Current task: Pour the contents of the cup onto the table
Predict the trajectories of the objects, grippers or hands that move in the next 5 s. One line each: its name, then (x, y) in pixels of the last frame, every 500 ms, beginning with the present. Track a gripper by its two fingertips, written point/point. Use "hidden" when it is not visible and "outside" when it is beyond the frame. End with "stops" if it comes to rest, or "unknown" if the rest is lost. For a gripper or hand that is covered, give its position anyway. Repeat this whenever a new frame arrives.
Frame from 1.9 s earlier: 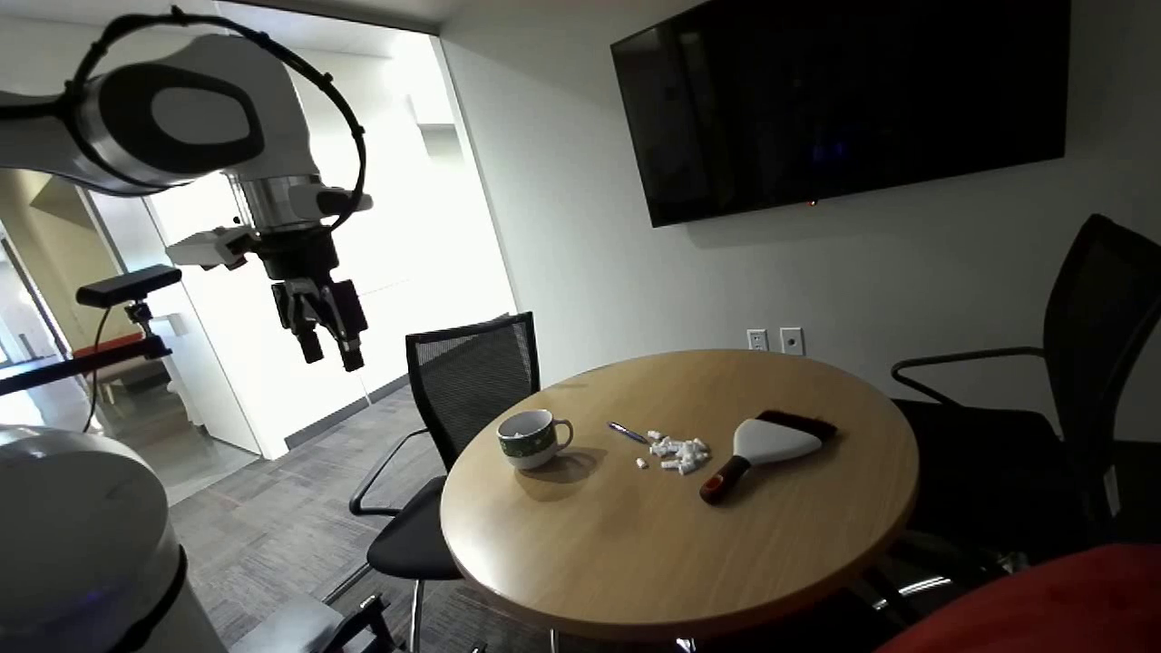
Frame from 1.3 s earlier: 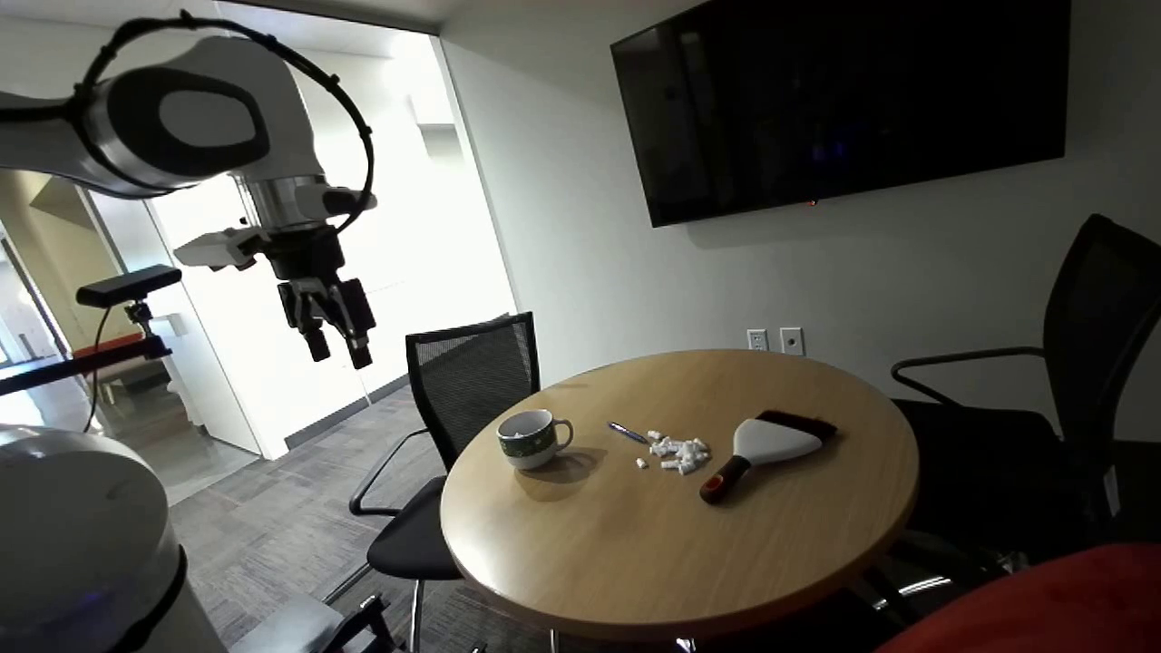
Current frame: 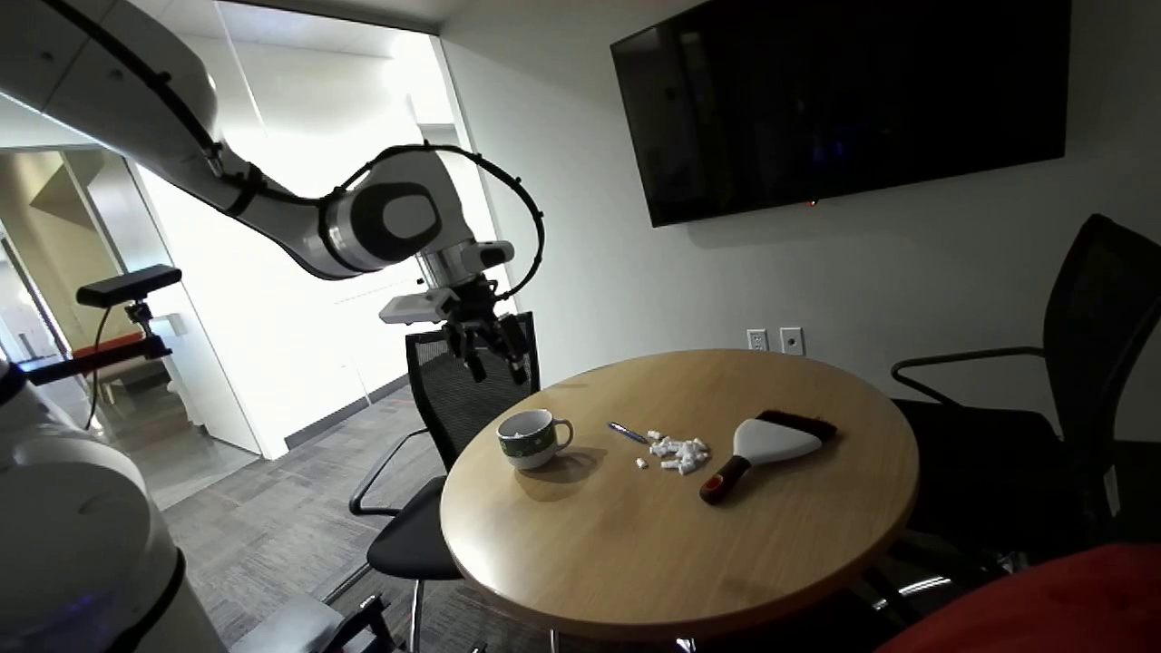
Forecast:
gripper: (523, 381)/(485, 379) (545, 389)/(507, 386) (563, 420)/(526, 416) (564, 424)/(528, 420) (550, 424)/(517, 415) (551, 429)/(522, 418) (558, 438)/(532, 426) (561, 443)/(535, 432) (551, 443)/(526, 429) (553, 445)/(529, 430) (558, 449)/(534, 434)

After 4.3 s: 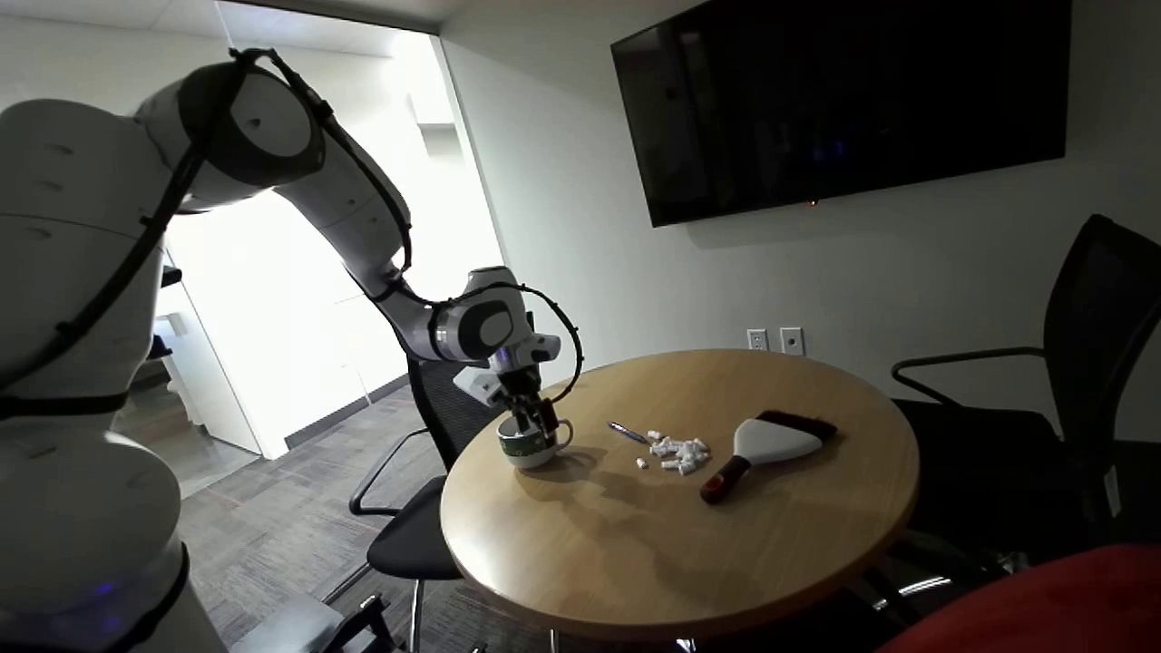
green and white cup: (532, 441) (532, 441) (533, 441) (535, 441) (539, 443) (547, 435) (562, 420) (572, 414) (577, 406) (584, 391) (590, 384)
gripper: (552, 444)/(527, 429) (557, 447)/(532, 432) (560, 452)/(539, 440) (555, 450)/(548, 446) (554, 448)/(551, 447) (564, 434)/(560, 434) (579, 404)/(576, 406) (587, 393)/(585, 396) (594, 389)/(592, 393) (585, 358)/(585, 363) (588, 351)/(589, 357)

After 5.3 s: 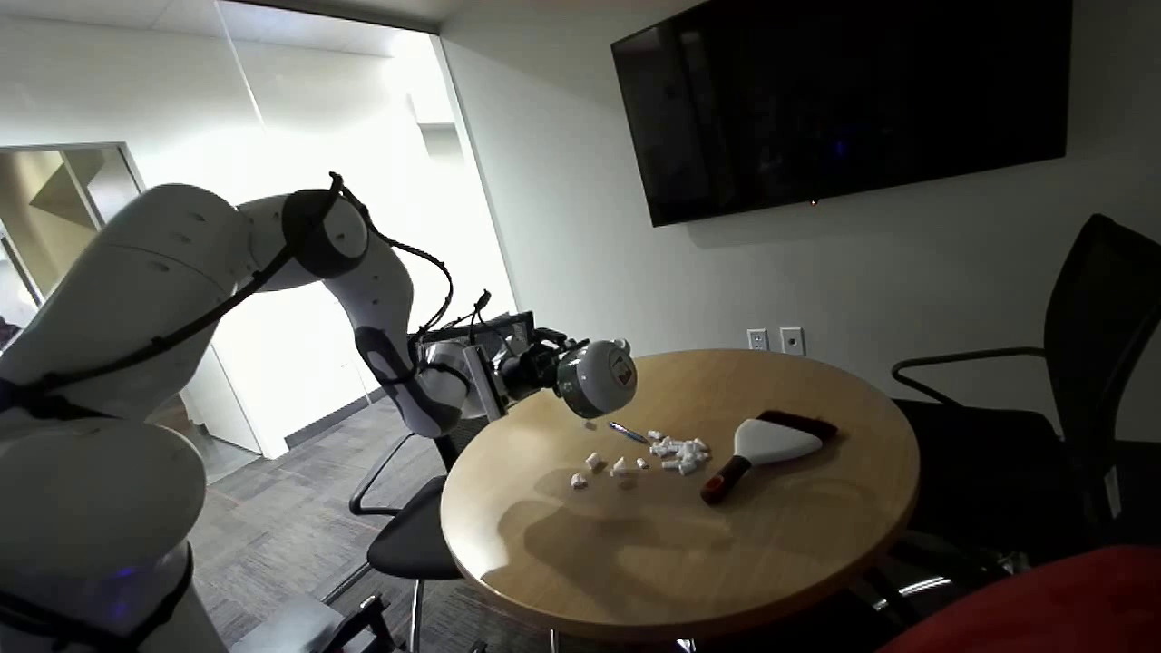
green and white cup: (597, 379) (594, 368) (590, 358) (580, 353) (569, 347) (561, 348) (558, 361) (547, 375) (520, 385) (500, 383) (512, 386)
gripper: (588, 345)/(590, 350) (579, 337)/(583, 341) (572, 329)/(576, 333) (572, 320)/(575, 324) (559, 306)/(561, 311) (562, 324)/(562, 328) (566, 346)/(565, 349) (565, 358)/(563, 361) (533, 377)/(530, 378) (523, 381)/(519, 381) (533, 382)/(530, 382)

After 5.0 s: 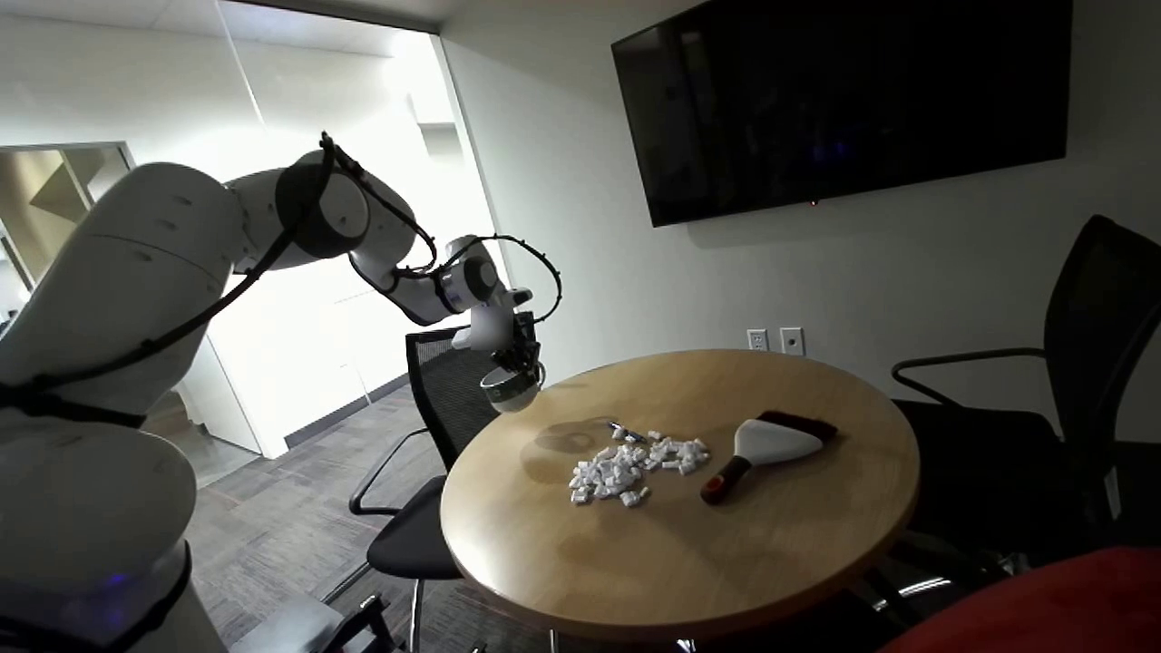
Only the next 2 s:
green and white cup: (512, 386) (518, 400) (521, 409) stops
gripper: (533, 382)/(530, 382) (540, 397)/(537, 398) (543, 405)/(539, 406) (546, 407)/(540, 408) (551, 392)/(526, 397)

